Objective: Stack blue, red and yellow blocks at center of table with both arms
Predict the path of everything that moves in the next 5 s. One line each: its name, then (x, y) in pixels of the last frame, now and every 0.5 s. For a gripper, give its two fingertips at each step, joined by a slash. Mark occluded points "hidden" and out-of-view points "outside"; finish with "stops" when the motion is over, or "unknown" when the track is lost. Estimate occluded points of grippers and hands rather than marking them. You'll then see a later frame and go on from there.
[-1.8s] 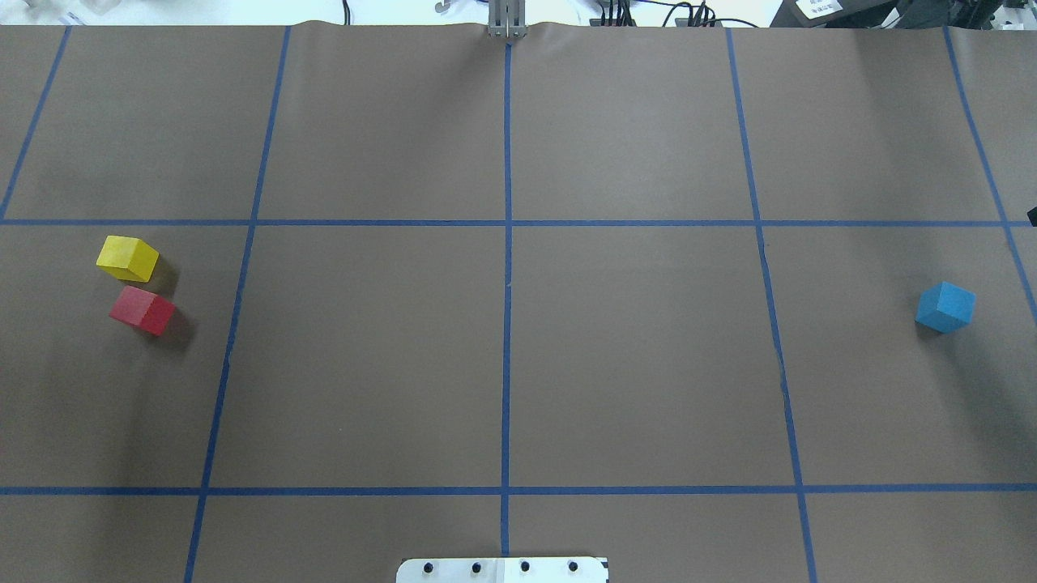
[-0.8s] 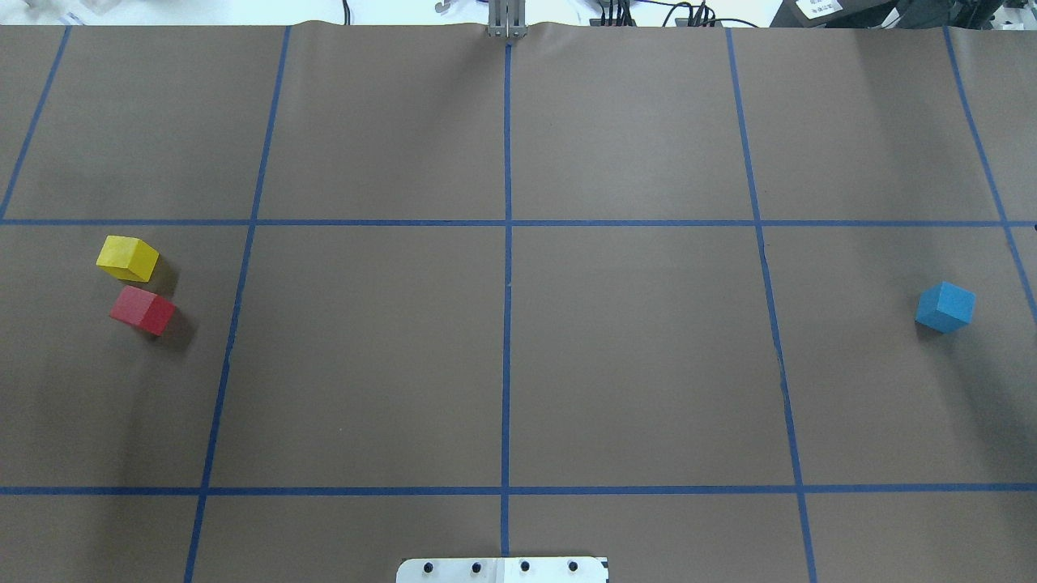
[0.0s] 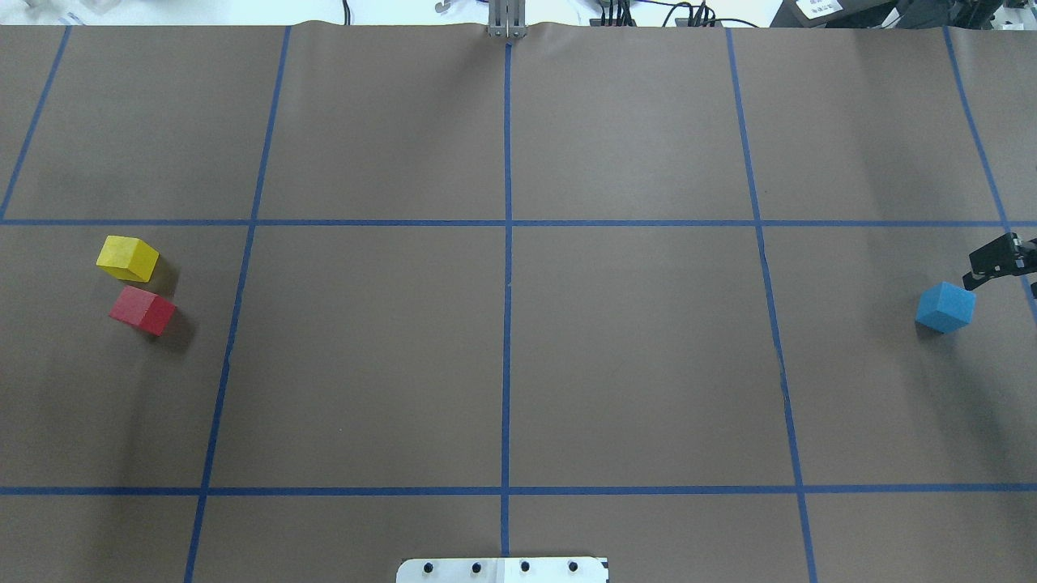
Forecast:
blue block: (945, 306) (945, 306) (945, 306) (944, 306) (922, 287) (828, 231) (653, 247) (537, 264) (515, 272) stops
robot's right gripper: (969, 286)/(1032, 293) (932, 290)/(993, 308) (925, 292)/(983, 312) (924, 298)/(978, 315) (911, 286)/(945, 297) (819, 221)/(852, 231) (634, 241)/(668, 249) (510, 263)/(543, 267) (497, 271)/(530, 273) (497, 274)/(529, 277) (493, 279)/(525, 281)

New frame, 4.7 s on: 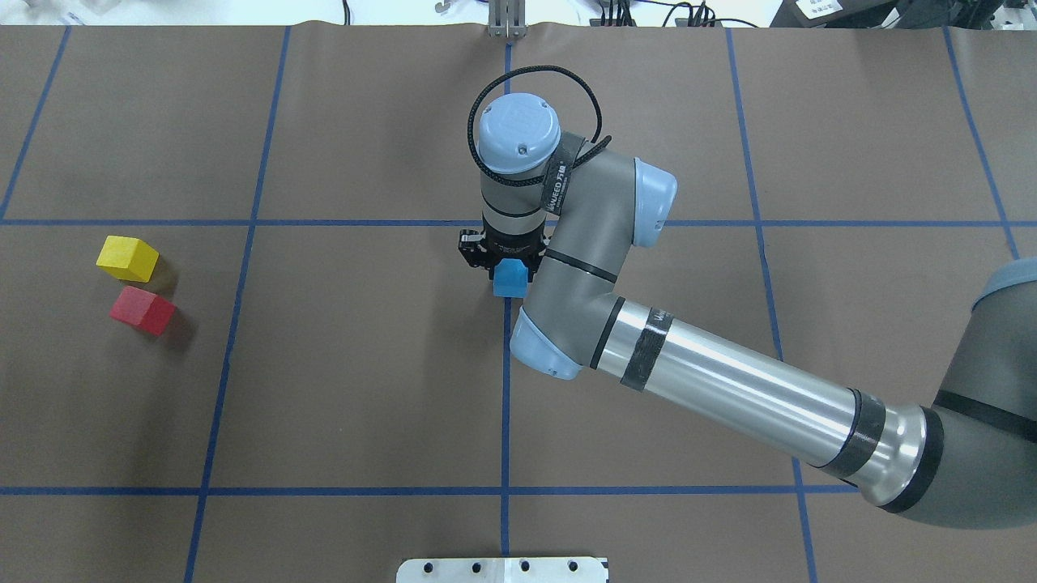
red block: (143, 311) (143, 311) (143, 311) (143, 311) (143, 311) (143, 311) (143, 311) (143, 311) (143, 310) (196, 293) (326, 271)
robot's left gripper: outside outside outside outside (65, 287)/(119, 295) (91, 303)/(144, 317) (101, 302)/(151, 324) (109, 300)/(159, 322) (119, 302)/(160, 319) (154, 302)/(186, 310) (309, 269)/(348, 270)
robot's right gripper: (495, 276)/(528, 278) (492, 280)/(524, 282) (486, 281)/(526, 283) (481, 250)/(541, 254) (547, 237)/(608, 243) (565, 240)/(626, 247) (584, 243)/(645, 249) (599, 248)/(659, 254) (600, 248)/(661, 255) (608, 243)/(669, 250) (712, 245)/(772, 245)

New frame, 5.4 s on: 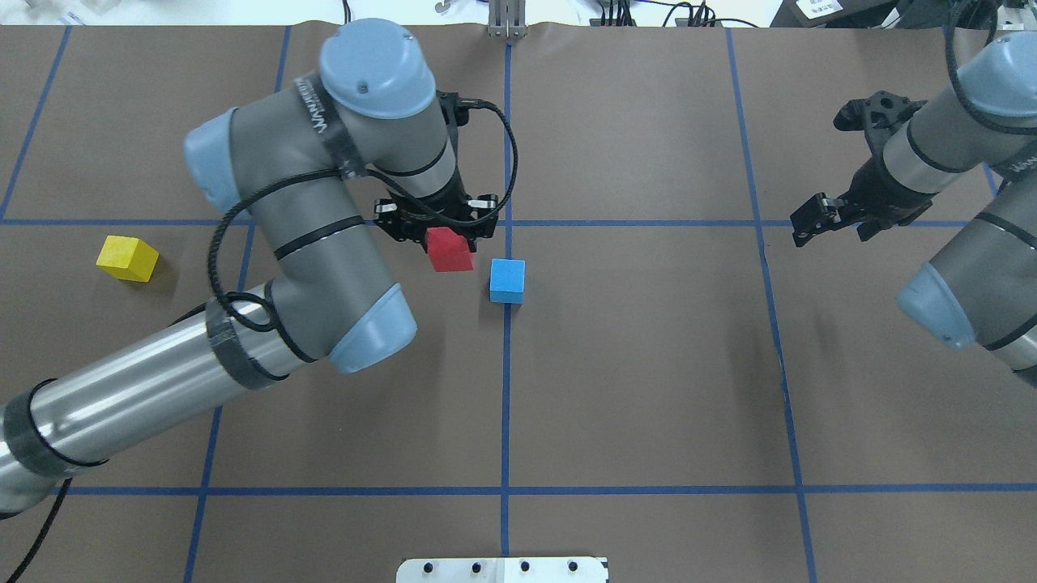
red block: (449, 248) (500, 246) (505, 257) (509, 264) stops
robot's left gripper: (430, 249)/(469, 249) (484, 245)/(522, 246) (491, 255)/(528, 256) (494, 263)/(530, 266) (492, 264)/(528, 267) (491, 264)/(527, 268) (491, 265)/(527, 268) (491, 265)/(527, 268) (488, 264)/(530, 268) (479, 259)/(541, 266) (411, 236)/(478, 246)
robot's right gripper: (798, 242)/(858, 237) (836, 243)/(895, 236) stops

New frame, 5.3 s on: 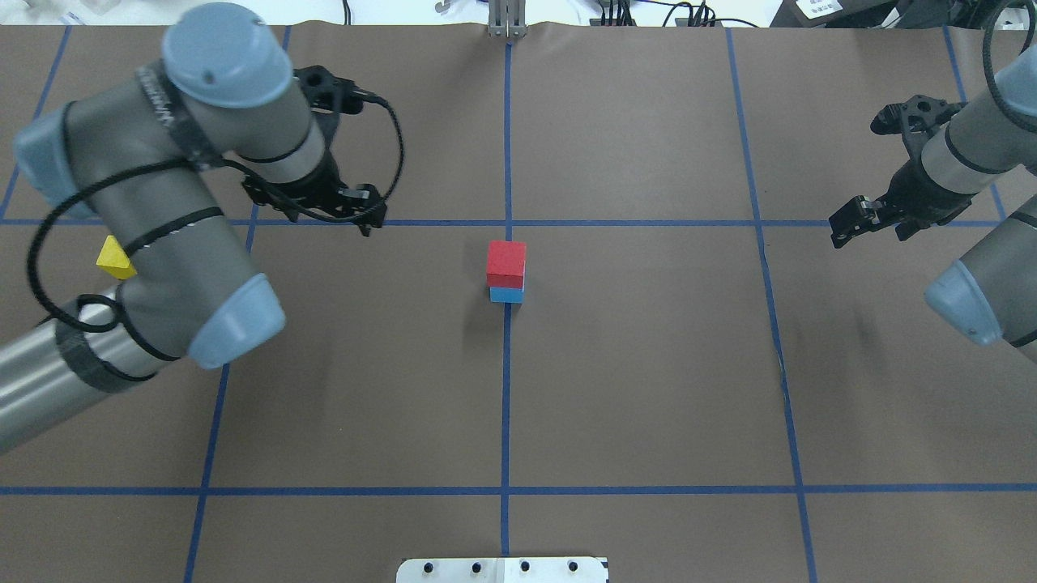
yellow block: (126, 258) (126, 258) (126, 258) (126, 258) (126, 258) (126, 258) (126, 258) (131, 258) (148, 258) (269, 250) (399, 243)
robot's left gripper: (305, 217)/(371, 231) (118, 207)/(176, 225) (80, 224)/(135, 241) (79, 231)/(133, 248) (85, 235)/(141, 247) (93, 236)/(148, 242) (101, 237)/(155, 241) (119, 254)/(169, 258) (141, 259)/(171, 261) (235, 217)/(270, 216) (400, 255)/(438, 252)

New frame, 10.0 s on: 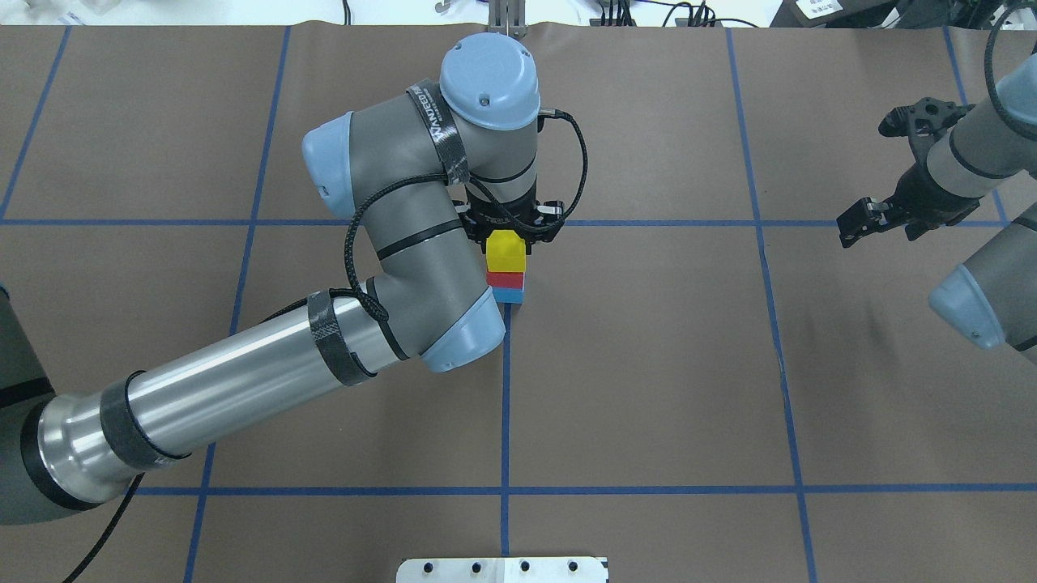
robot's left gripper: (491, 249)/(528, 250) (492, 254)/(530, 255) (480, 250)/(545, 252) (404, 253)/(472, 262) (176, 232)/(239, 255) outside/(27, 222) outside outside outside stops
robot's right gripper: (845, 243)/(905, 236) (845, 243)/(905, 236) (844, 243)/(905, 236) (846, 243)/(907, 236) (876, 233)/(938, 228) (1008, 216)/outside outside outside outside outside outside

